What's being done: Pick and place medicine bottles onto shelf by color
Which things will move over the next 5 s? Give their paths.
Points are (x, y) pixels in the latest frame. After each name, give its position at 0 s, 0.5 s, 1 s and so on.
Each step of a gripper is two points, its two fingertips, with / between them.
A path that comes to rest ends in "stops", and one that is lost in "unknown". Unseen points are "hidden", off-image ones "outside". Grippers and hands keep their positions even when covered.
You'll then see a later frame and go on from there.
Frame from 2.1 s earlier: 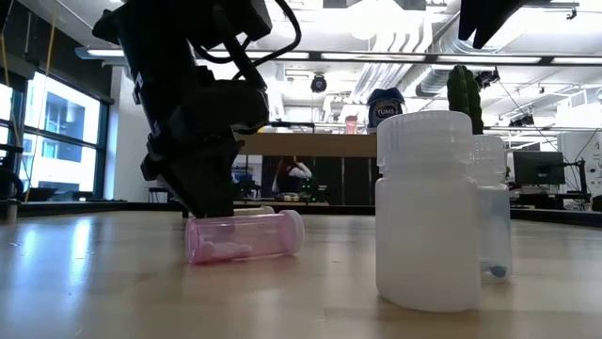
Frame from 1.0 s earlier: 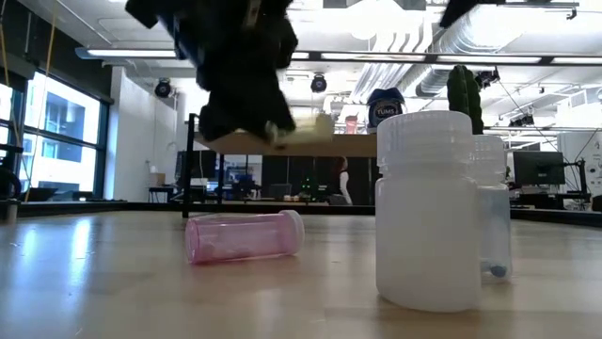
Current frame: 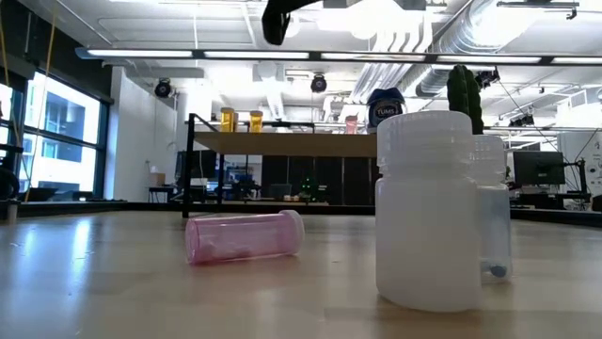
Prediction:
pale yellow pill bottle: hidden hidden hidden hidden hidden (332, 4) (332, 5) (334, 5) (334, 9) (331, 15) (327, 29)
robot's left gripper: outside outside outside (341, 2)/outside (341, 3)/outside (339, 11)/(342, 1) (337, 16)/(341, 6) (336, 23)/(342, 6) (322, 39)/(331, 15) (302, 47)/(311, 25) (299, 49)/(307, 27)
robot's right gripper: outside outside outside outside outside/(342, 1) outside/(340, 0) outside outside/(341, 0) outside/(343, 4) (336, 8)/(344, 17) (329, 17)/(335, 25)

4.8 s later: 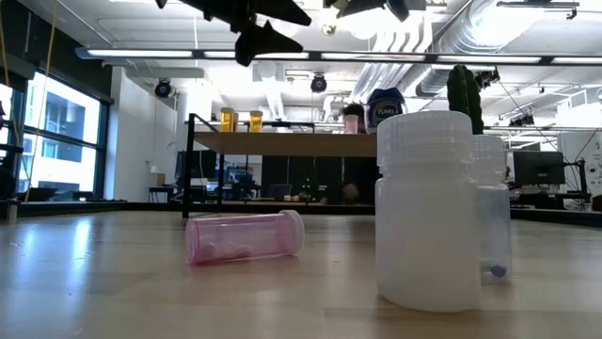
pale yellow pill bottle: (330, 19) (323, 45) (315, 70) (308, 96) (309, 106) (310, 116) (311, 124) stops
robot's left gripper: (302, 49)/(309, 26) (293, 46)/(301, 25) (286, 50)/(296, 32) (262, 39)/(272, 21) (246, 29)/(257, 12) (244, 34)/(255, 18) (243, 36)/(254, 20) (241, 40)/(252, 25) (239, 45)/(249, 30) stops
robot's right gripper: (328, 8)/(334, 17) (326, 17)/(331, 23) (310, 64)/(315, 67) (298, 88)/(303, 90) (297, 112)/(302, 113) (301, 120)/(305, 120) (303, 122)/(308, 123) (300, 121)/(309, 122) (298, 117)/(307, 119) (298, 105)/(307, 107) (304, 87)/(313, 91)

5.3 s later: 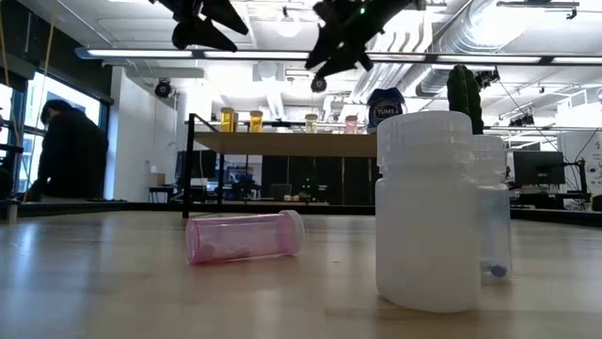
robot's right gripper: (306, 68)/(316, 76) (323, 40)/(336, 56) (384, 57)/(402, 71) (483, 67)/(500, 70) (534, 87)/(553, 92) (594, 110)/outside outside outside outside outside outside

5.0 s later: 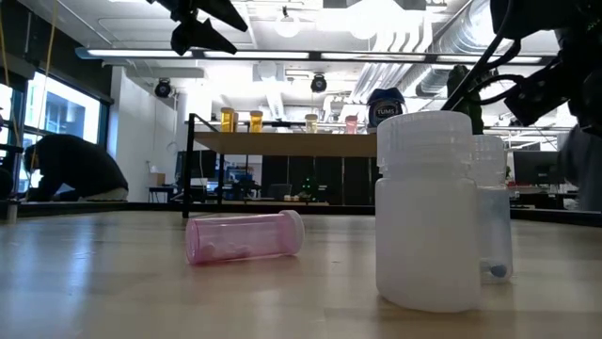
large orange pill bottle: hidden (524, 131) (396, 61) (349, 53) (336, 73) (341, 97) (343, 110) (345, 113) (345, 115) (338, 117) (337, 117)
robot's left gripper: (237, 50)/(246, 32) (237, 50)/(246, 31) (238, 49)/(245, 32) (234, 54)/(239, 42) stops
robot's right gripper: outside (531, 120)/(538, 132) (392, 48)/(409, 66) (344, 42)/(359, 54) (335, 64)/(346, 72) (341, 87)/(344, 91) (345, 103)/(346, 105) (348, 108)/(347, 111) (346, 109)/(344, 112) (339, 108)/(339, 110) (335, 94)/(339, 97)

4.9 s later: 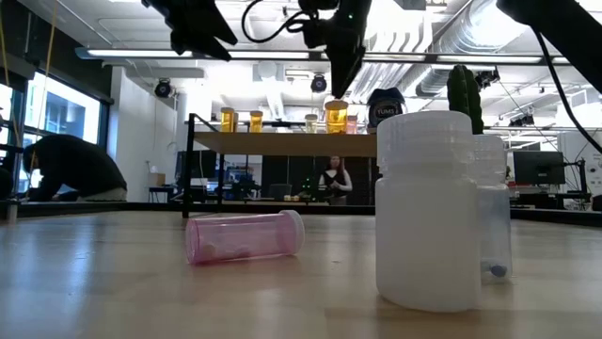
pink pill bottle: (245, 237) (245, 237) (245, 237) (245, 237) (245, 237) (245, 237) (245, 237) (246, 237) (271, 206) (301, 169) (333, 111)
robot's left gripper: (231, 58)/(236, 45) (227, 49)/(227, 32) (219, 27)/outside (215, 9)/outside (247, 34)/outside (241, 119)/(249, 88) (251, 202)/(265, 187) (242, 250)/(252, 254) (245, 252)/(247, 256) (278, 220)/(282, 214) (326, 135)/(333, 125)
robot's right gripper: (335, 95)/(339, 99) (330, 55)/(338, 66) (341, 10)/(344, 25) outside outside outside outside outside outside outside outside

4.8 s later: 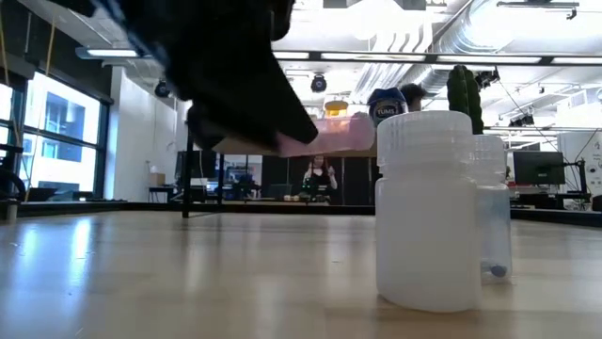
pink pill bottle: (325, 135) (345, 75) (331, 29) hidden hidden (313, 0) (313, 0) (313, 0) (313, 2) (315, 9) (304, 35)
robot's left gripper: (314, 164)/(321, 155) (335, 95)/(341, 86) (325, 45)/(327, 37) (315, 15)/(317, 7) outside (307, 3)/outside (306, 3)/outside (305, 5)/outside (305, 5)/outside (293, 36)/(304, 27) (255, 21)/(265, 9)
robot's right gripper: outside outside outside outside outside outside outside/(315, 0) outside outside (314, 1)/(321, 8) (300, 27)/(307, 32)

